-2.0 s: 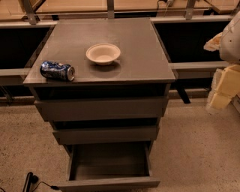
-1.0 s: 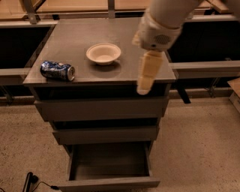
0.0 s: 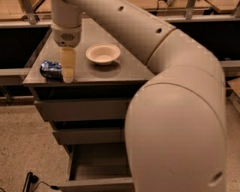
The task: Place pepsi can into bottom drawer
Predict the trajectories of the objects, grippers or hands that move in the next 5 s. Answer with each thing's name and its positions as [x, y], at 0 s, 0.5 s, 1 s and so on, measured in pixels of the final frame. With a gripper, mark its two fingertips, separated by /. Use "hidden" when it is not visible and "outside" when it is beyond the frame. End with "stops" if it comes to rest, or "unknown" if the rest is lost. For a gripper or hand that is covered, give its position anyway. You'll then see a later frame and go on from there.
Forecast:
blue pepsi can: [57, 71] [57, 71] [58, 72] [59, 73] [60, 75] [69, 86] [77, 97] [80, 100] [87, 108] [102, 122] [115, 136]
robot gripper with yellow fingers: [68, 81]/[69, 42] [54, 85]/[57, 48] [51, 86]/[53, 55] [53, 85]/[54, 61] [55, 84]/[56, 68] [63, 96]/[63, 79] [70, 107]/[71, 90] [73, 109]/[73, 92] [80, 119]/[81, 101] [96, 133]/[97, 116] [107, 145]/[109, 128]

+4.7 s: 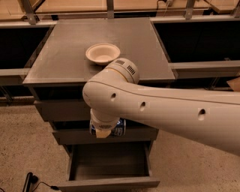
blue pepsi can: [108, 127] [119, 140] [126, 148] [131, 155] [128, 150] [123, 140] [118, 140] [115, 149] [114, 160] [115, 166] [116, 168]
robot gripper with yellow fingers: [101, 137]/[102, 120] [110, 149]/[113, 132] [118, 157]/[121, 139] [125, 164]/[128, 144] [123, 159]/[126, 139] [118, 148]/[120, 129] [113, 147]/[115, 130] [109, 156]/[111, 140] [109, 166]/[111, 151] [109, 171]/[112, 156] [111, 173]/[113, 158]

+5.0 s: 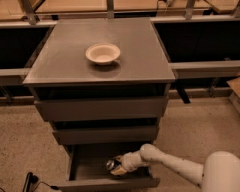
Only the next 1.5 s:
robot gripper with yellow fingers: [111, 173]/[113, 158] [113, 174]/[115, 160] [113, 175]/[115, 161] [113, 178]/[115, 163]

